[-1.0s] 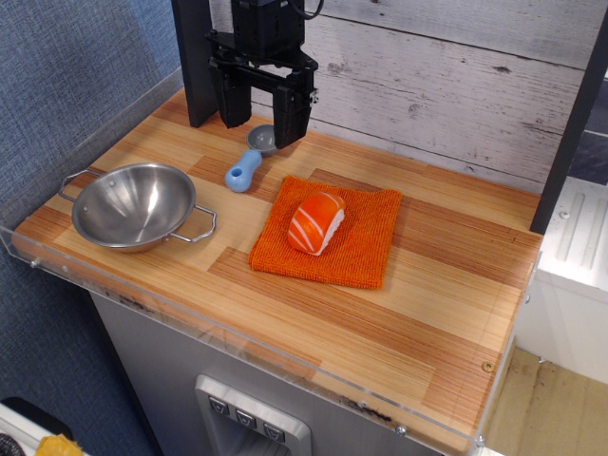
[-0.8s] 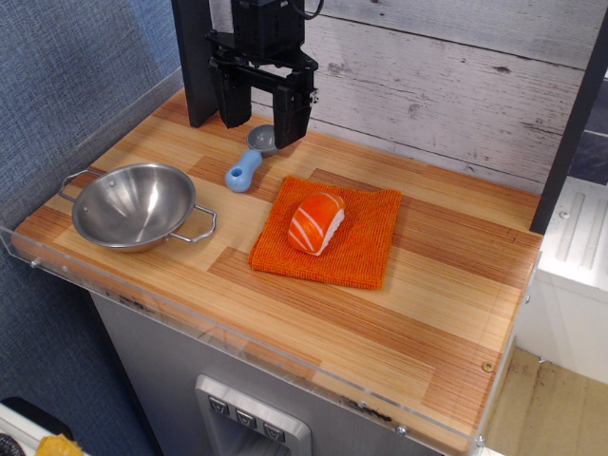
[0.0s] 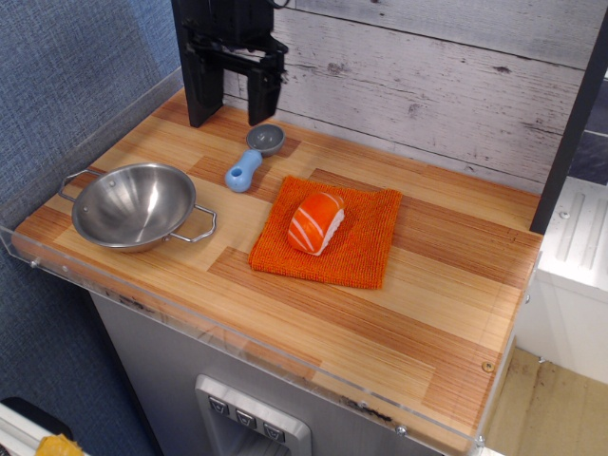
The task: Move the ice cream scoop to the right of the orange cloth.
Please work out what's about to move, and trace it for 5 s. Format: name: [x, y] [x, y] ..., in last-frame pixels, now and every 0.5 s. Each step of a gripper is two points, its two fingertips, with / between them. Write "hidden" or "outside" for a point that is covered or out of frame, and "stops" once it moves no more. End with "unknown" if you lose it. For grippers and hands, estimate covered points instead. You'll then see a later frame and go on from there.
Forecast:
blue-handled ice cream scoop: [255, 158] [255, 158] [256, 158] [261, 161] [249, 146] [237, 104] [281, 129] [355, 197] [436, 274] stops
black robot gripper: [209, 106]/[259, 123] [221, 148]/[269, 167] [232, 172]/[277, 195] [241, 178]/[266, 192] [229, 164]/[257, 179] [215, 122]/[245, 138] [252, 153]/[283, 170] [319, 221]/[353, 241] [396, 294]/[426, 320] [405, 298]/[441, 321] [404, 301]/[447, 320]

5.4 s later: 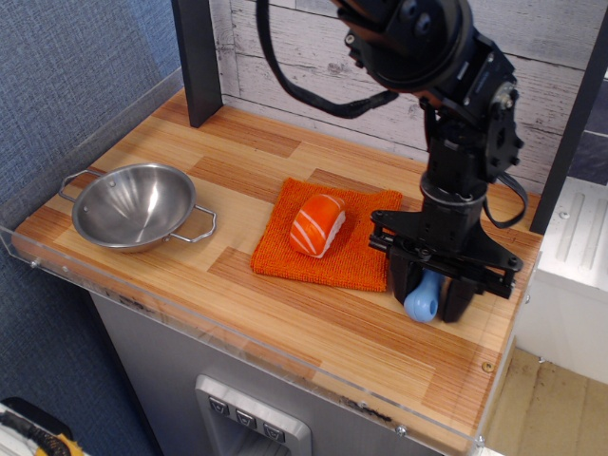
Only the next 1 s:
blue-handled ice cream scoop: [436, 272] [425, 269] [413, 267]
orange cloth: [329, 236] [318, 225] [308, 215]
salmon sushi toy: [317, 225] [311, 217] [305, 209]
black robot gripper: [404, 303]/[451, 320] [379, 271]/[437, 291] [354, 238]/[424, 262]

